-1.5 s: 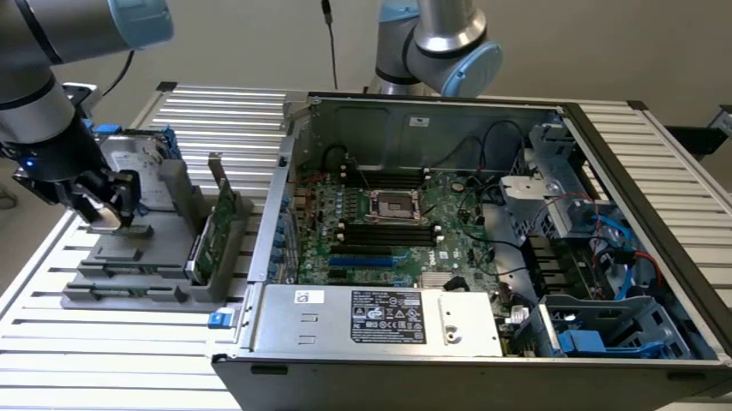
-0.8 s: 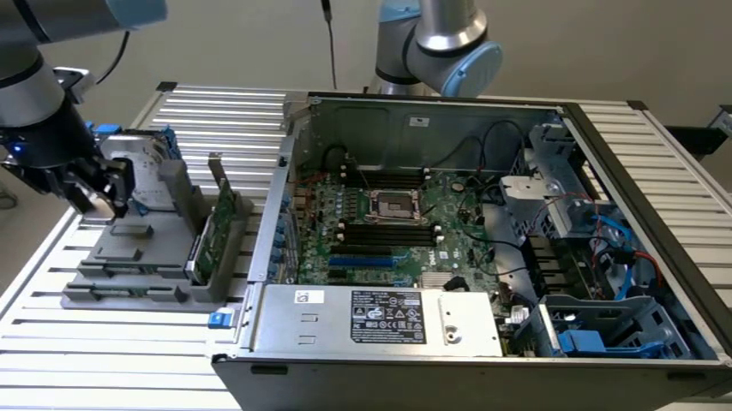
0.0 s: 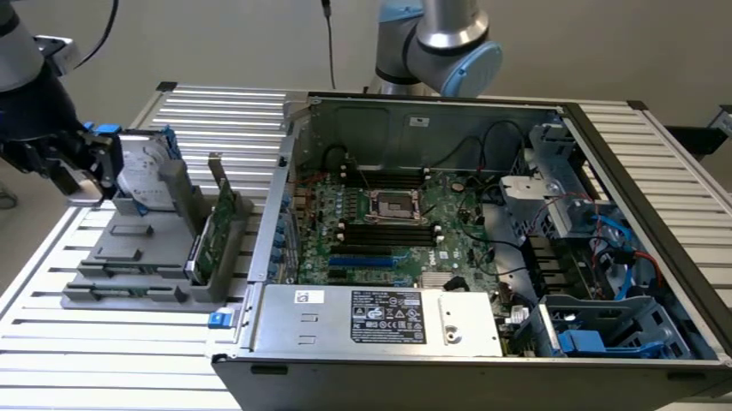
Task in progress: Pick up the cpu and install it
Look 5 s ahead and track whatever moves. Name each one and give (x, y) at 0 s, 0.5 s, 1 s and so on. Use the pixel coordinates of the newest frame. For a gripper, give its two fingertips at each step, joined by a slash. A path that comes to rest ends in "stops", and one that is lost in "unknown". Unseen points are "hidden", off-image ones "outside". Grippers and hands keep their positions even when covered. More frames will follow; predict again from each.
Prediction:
square silver CPU: (87, 194) (88, 180) (89, 167) (93, 153) (104, 139) (118, 128) (134, 122) (152, 119) (170, 116) (191, 116) (212, 116)
gripper: (110, 195)/(76, 192) (104, 183)/(68, 180) (110, 170)/(73, 167) (121, 156)/(82, 153) (132, 143)/(92, 139) (145, 132)/(104, 127) (162, 127)/(121, 122) (180, 125)/(139, 119) (199, 122)/(157, 117) (219, 122)/(177, 116) (239, 122)/(197, 116)

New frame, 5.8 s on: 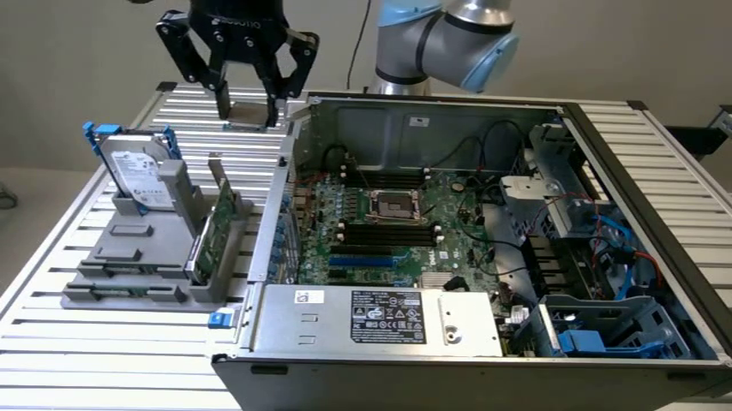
square silver CPU: (247, 116) (269, 117) (291, 118) (312, 117) (333, 116) (353, 115) (365, 115) (377, 114) (389, 113) (401, 112) (404, 114)
gripper: (272, 122)/(231, 116) (293, 123)/(252, 117) (314, 123)/(273, 118) (334, 124)/(293, 118) (355, 123)/(315, 117) (374, 121)/(336, 116) (391, 120)/(354, 114) (405, 118)/(369, 113) (415, 117)/(380, 112) (419, 116)/(386, 111) (419, 117)/(386, 113)

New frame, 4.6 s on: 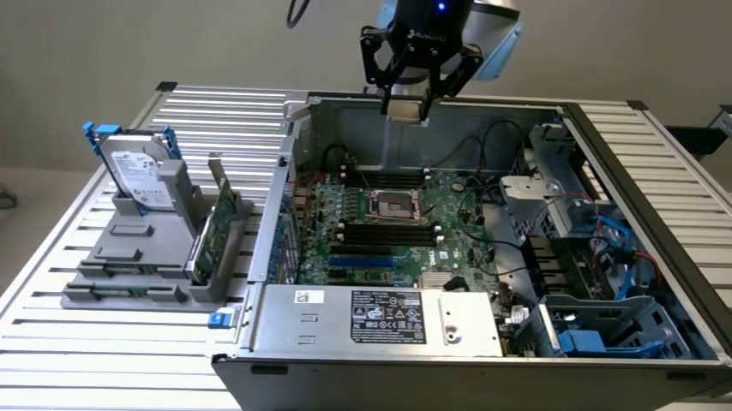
square silver CPU: (404, 112) (404, 114) (405, 117) (405, 119) (405, 123) (405, 123) (405, 123) (405, 124) (405, 126) (405, 129) (405, 133)
gripper: (419, 116)/(386, 111) (419, 117)/(387, 113) (420, 119)/(388, 115) (420, 124)/(388, 121) (420, 127)/(388, 124) (420, 127)/(388, 124) (420, 127)/(388, 124) (420, 127)/(388, 124) (420, 130)/(388, 126) (420, 134)/(389, 128) (420, 138)/(389, 131)

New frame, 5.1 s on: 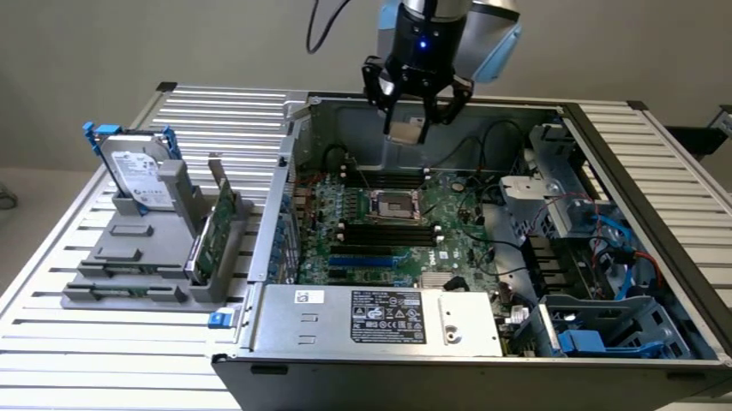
gripper: (420, 139)/(390, 131) (420, 143)/(391, 133) (420, 144)/(392, 133) (420, 146)/(393, 134) (421, 147)/(395, 134) (421, 149)/(396, 134) (421, 150)/(398, 134) (421, 151)/(400, 134) stops

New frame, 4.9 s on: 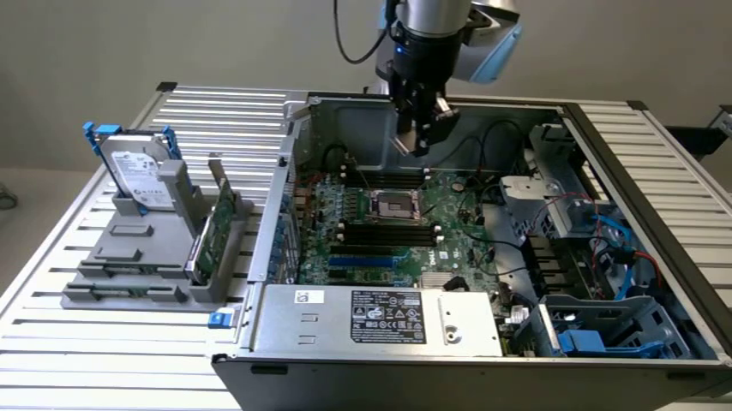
square silver CPU: (409, 143) (410, 144) (411, 145) (412, 146) (413, 147) (414, 147) (414, 147) (410, 149) (406, 152) (399, 155) (398, 159)
gripper: (420, 153)/(405, 134) (419, 154)/(406, 134) (418, 155)/(408, 135) (418, 156)/(410, 136) (417, 157)/(411, 137) (416, 158)/(413, 137) (415, 159)/(413, 138) (409, 160)/(409, 139) (403, 162)/(403, 141) (399, 166)/(399, 145) (398, 171)/(398, 150)

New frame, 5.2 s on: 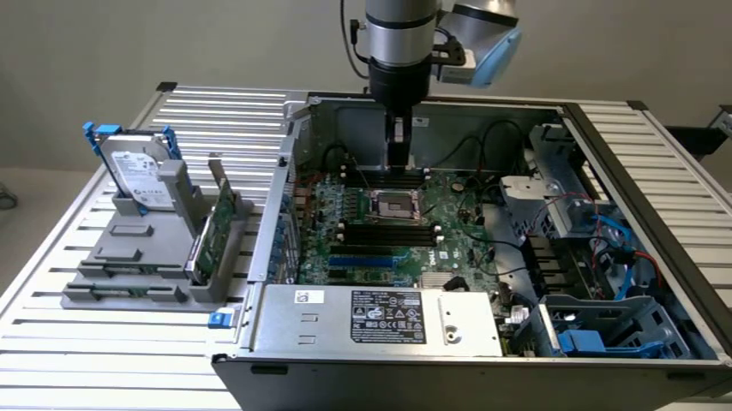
square silver CPU: (397, 161) (396, 167) (396, 172) (395, 176) (395, 179) (395, 183) (395, 187) (395, 190) (395, 192) stops
gripper: (398, 173)/(398, 152) (397, 177)/(397, 156) (397, 182)/(397, 161) (396, 186)/(396, 166) (396, 191)/(396, 170) (395, 195)/(395, 175) (394, 199)/(394, 179) (394, 202)/(394, 181) (395, 204)/(394, 183) stops

